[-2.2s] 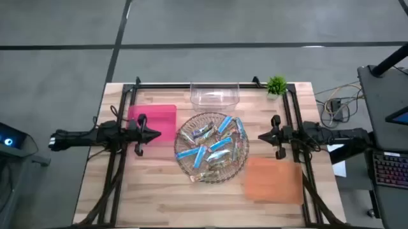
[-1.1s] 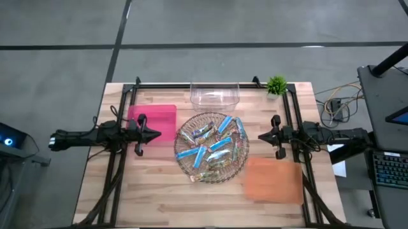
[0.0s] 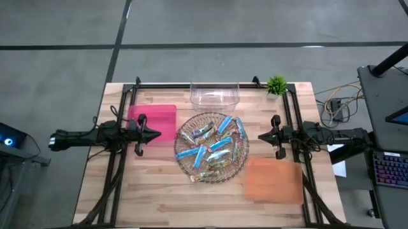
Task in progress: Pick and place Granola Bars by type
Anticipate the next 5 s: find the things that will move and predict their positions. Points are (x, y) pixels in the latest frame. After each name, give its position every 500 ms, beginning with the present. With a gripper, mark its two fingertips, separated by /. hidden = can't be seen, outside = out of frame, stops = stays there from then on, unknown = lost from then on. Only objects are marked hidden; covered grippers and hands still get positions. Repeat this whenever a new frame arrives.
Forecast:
robot's left gripper: (162, 135)/(162, 135) (162, 135)/(162, 135) (161, 134)/(161, 134) (148, 124)/(148, 124) (150, 119)/(150, 119) (156, 111)/(156, 111) (156, 106)/(156, 106) (169, 111)/(169, 111) (174, 114)/(174, 114) (174, 117)/(174, 117) (171, 105)/(171, 105)
robot's right gripper: (258, 137)/(258, 137) (258, 137)/(258, 137) (260, 134)/(260, 134) (269, 127)/(269, 127) (269, 123)/(269, 123) (271, 111)/(271, 111) (265, 95)/(265, 95) (246, 105)/(246, 105) (245, 112)/(245, 112) (241, 117)/(241, 117) (240, 113)/(240, 113)

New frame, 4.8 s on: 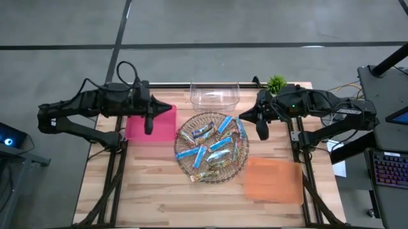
robot's right gripper: (239, 117)/(239, 117) (241, 102)/(241, 102) (241, 112)/(241, 112) (238, 120)/(238, 120) (240, 119)/(240, 119) (245, 121)/(245, 121) (243, 123)/(243, 123) (243, 127)/(243, 127) (247, 129)/(247, 129) (247, 128)/(247, 128) (244, 130)/(244, 130)

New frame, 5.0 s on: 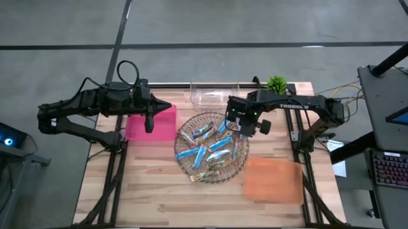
blue granola bar: (240, 128) (240, 128) (240, 128) (240, 128) (240, 128) (240, 128) (240, 128) (240, 128) (240, 128) (236, 129) (230, 130)
robot's right gripper: (244, 130)/(244, 130) (241, 131)/(235, 128) (245, 132)/(234, 128) (247, 130)/(236, 126) (246, 128)/(236, 124) (246, 130)/(237, 127) (245, 130)/(236, 127) (244, 130)/(237, 127) (243, 129)/(238, 128) (242, 129)/(239, 128) (239, 125)/(237, 124)

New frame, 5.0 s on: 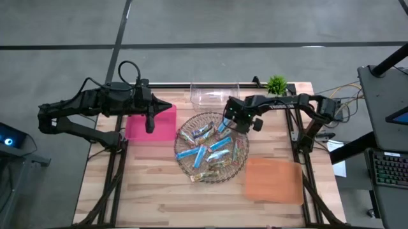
blue granola bar: (230, 130) (225, 132) (221, 132) (220, 132) hidden hidden hidden (222, 99) stops
robot's right gripper: (239, 125)/(237, 124) (237, 126)/(234, 125) (227, 122)/(225, 120) (222, 108)/(220, 106) (226, 93)/(224, 91) (228, 89)/(226, 87) (227, 92)/(226, 91) (228, 93)/(225, 90) (228, 93)/(225, 89) (222, 89)/(222, 89) (224, 96)/(224, 96)

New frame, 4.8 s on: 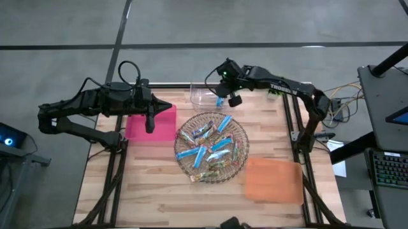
robot's left gripper: (172, 105)/(172, 105) (172, 105)/(172, 105) (178, 108)/(178, 108) (187, 118)/(187, 119) (187, 127)/(187, 127) (190, 136)/(190, 136) (189, 141)/(189, 141) (186, 149)/(186, 149) (185, 152)/(185, 152) (188, 155)/(188, 155) (188, 152)/(189, 159)
robot's right gripper: (220, 89)/(220, 89) (230, 116)/(230, 116) (239, 123)/(239, 123) (241, 125)/(241, 125) (243, 128)/(243, 128) (246, 126)/(246, 126) stops

